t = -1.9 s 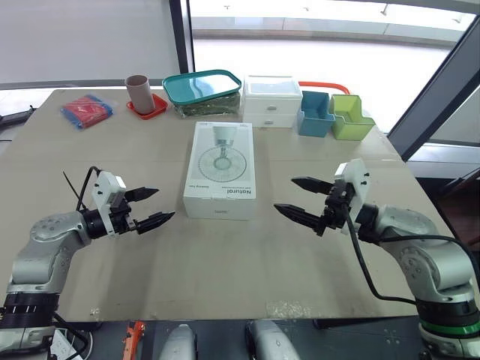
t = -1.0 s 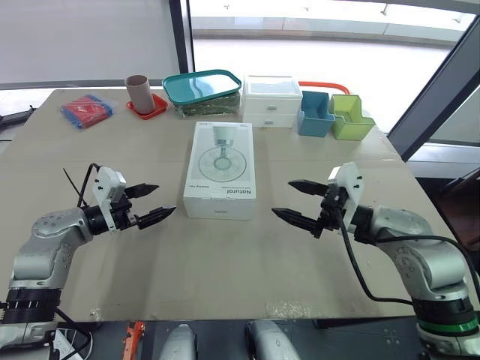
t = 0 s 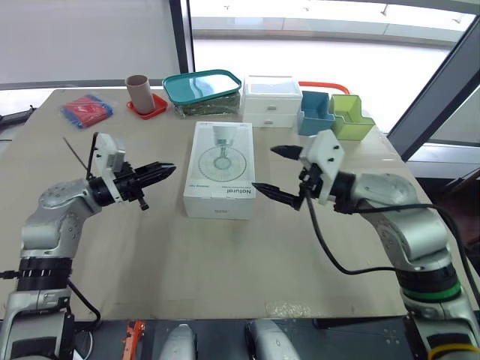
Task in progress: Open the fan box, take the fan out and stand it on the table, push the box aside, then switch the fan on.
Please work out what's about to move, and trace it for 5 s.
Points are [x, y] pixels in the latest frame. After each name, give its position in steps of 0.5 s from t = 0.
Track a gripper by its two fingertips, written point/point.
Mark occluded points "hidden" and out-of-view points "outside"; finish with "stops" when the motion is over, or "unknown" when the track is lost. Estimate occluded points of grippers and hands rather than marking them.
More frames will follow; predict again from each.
left gripper: [173, 164]/[176, 167] [197, 164]/[200, 166] [201, 166]/[203, 169] [202, 167]/[204, 169] [202, 167]/[204, 170] [203, 168]/[205, 170] [204, 169]/[206, 171] [205, 169]/[206, 171] stops
right gripper: [270, 148]/[251, 183] [232, 161]/[223, 200] [225, 165]/[218, 203] [225, 166]/[218, 201] [227, 163]/[219, 198] [229, 160]/[221, 196] [231, 161]/[223, 197] [231, 163]/[222, 196] [248, 145]/[233, 174] [252, 165]/[239, 196] [255, 186]/[246, 218]

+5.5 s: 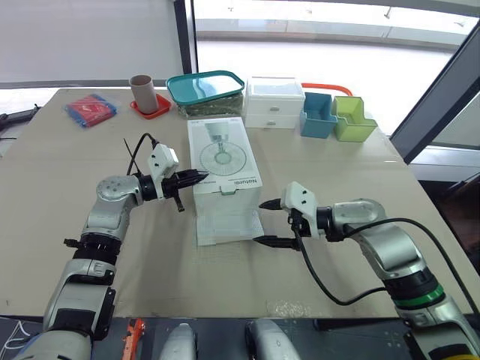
left gripper: [208, 172]/[209, 174] [208, 172]/[210, 174] [208, 172]/[210, 174] [209, 172]/[210, 174] [208, 172]/[209, 174] [201, 168]/[203, 170] [190, 158]/[191, 161] [185, 150]/[187, 152] [199, 161]/[201, 163] [204, 167]/[205, 169] [205, 167]/[207, 169]
right gripper: [258, 206]/[252, 239] [259, 206]/[251, 236] [261, 206]/[250, 232] [261, 205]/[249, 229] [257, 201]/[249, 228] [250, 193]/[246, 220] [246, 180]/[238, 202] [243, 171]/[231, 190] [242, 171]/[231, 191] [235, 186]/[224, 211] [239, 197]/[228, 224]

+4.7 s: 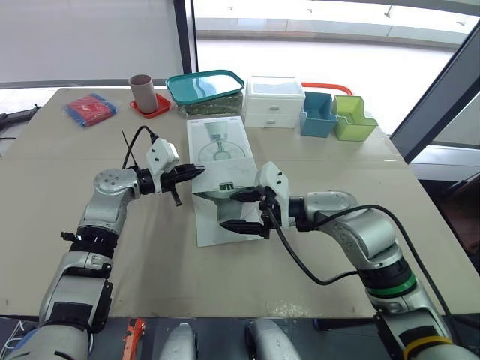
right gripper: [229, 196]/[219, 224] [245, 198]/[234, 224] [241, 183]/[236, 196] [239, 180]/[238, 183] [246, 191]/[246, 194] [260, 194]/[259, 197] [265, 191]/[264, 193] [267, 187]/[266, 189] [260, 188]/[259, 191] [253, 193]/[252, 195] [248, 196]/[247, 199]

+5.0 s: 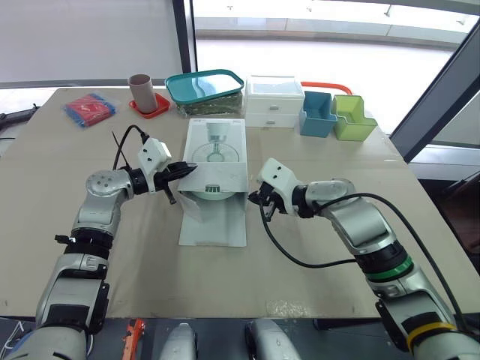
left gripper: [197, 164]/[198, 166] [197, 164]/[198, 166] [199, 164]/[200, 166] [198, 164]/[199, 166] [198, 169]/[199, 171] [197, 197]/[199, 200] [197, 201]/[199, 204] [173, 205]/[174, 207] [174, 197]/[175, 199] [175, 189]/[177, 191] [177, 180]/[179, 183]
right gripper: [248, 196]/[247, 199] [251, 191]/[250, 193] [245, 165]/[243, 167] [242, 169]/[241, 171] [239, 171]/[239, 173] stops

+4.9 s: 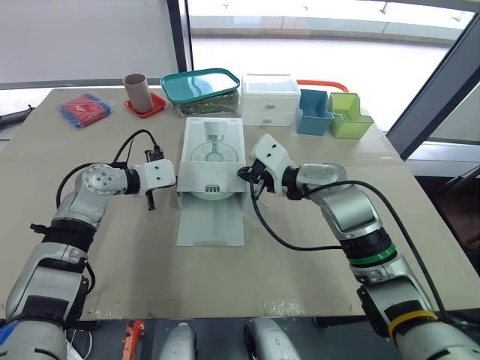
left gripper: [176, 183]/[178, 185] [181, 170]/[182, 172] [185, 156]/[187, 159] [191, 162]/[193, 164] [206, 183]/[208, 185] [229, 209]/[230, 210] [222, 221]/[222, 223] [219, 208]/[218, 211] [221, 212]/[220, 216] [219, 201]/[217, 206] [219, 192]/[215, 202]

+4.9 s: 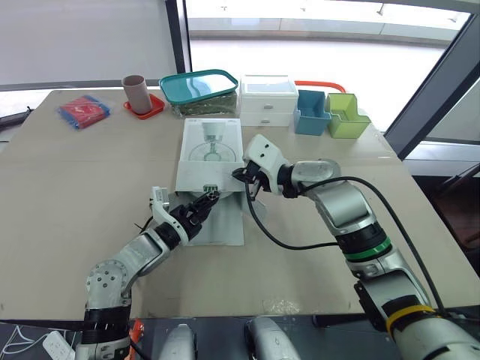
mint green desk fan: [211, 169] [211, 169] [211, 169] [211, 169] [211, 169] [210, 174] [205, 186] [200, 198] [196, 204] [192, 209] [192, 209]
left gripper: [219, 192]/[216, 201] [217, 194]/[213, 206] [216, 195]/[212, 204] [216, 191]/[213, 201] [216, 190]/[213, 199] [212, 197]/[209, 205] [203, 215]/[200, 222] [194, 233]/[192, 239] [188, 249]/[186, 254] [183, 265]/[182, 268] [147, 238]/[145, 241]
right gripper: [232, 173]/[231, 175] [233, 173]/[232, 175] [233, 173]/[233, 176] [233, 174]/[233, 176] [233, 174]/[233, 176] [233, 173]/[232, 175] [232, 171]/[231, 173] [231, 169]/[230, 171] [229, 168]/[228, 171] [227, 168]/[226, 170] [219, 169]/[218, 171]

